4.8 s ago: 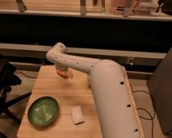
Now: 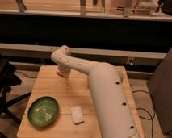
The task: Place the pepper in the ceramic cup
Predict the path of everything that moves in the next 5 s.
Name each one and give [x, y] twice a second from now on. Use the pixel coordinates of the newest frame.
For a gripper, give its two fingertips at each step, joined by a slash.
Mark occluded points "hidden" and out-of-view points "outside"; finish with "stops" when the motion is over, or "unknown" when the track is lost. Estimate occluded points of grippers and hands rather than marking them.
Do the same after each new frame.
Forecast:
robot's right gripper: [68, 77]/[66, 77] [71, 74]/[61, 72] [71, 70]/[56, 74] [69, 69]/[56, 77] [69, 73]/[56, 80] [70, 75]/[56, 81] [70, 75]/[57, 82] [70, 76]/[57, 83] [69, 78]/[59, 83] [68, 79]/[61, 83] [70, 73]/[57, 81]

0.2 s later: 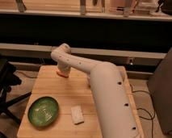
robot's right gripper: [69, 77]/[64, 75] [73, 72]/[58, 72] [69, 69]/[55, 75] [70, 71]/[56, 78] [69, 73]/[56, 81] [70, 75]/[56, 82] [70, 76]/[57, 83] [71, 77]/[57, 83] [68, 79]/[61, 82] [70, 78]/[60, 83] [70, 71]/[57, 79]

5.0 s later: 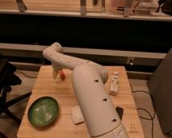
red pepper: [62, 74] [63, 73] [64, 72] [64, 71] [65, 71] [66, 70] [67, 69] [68, 68] [69, 67] [70, 66] [70, 65]
robot's right gripper: [70, 71]/[57, 79] [70, 71]/[58, 78] [71, 73]/[59, 80] [67, 75]/[62, 79] [65, 76]/[64, 77] [65, 75]/[65, 76] [65, 73]/[64, 74] [65, 70]/[64, 70] [67, 69]/[66, 69] [69, 68]/[69, 68] [71, 68]/[71, 68]

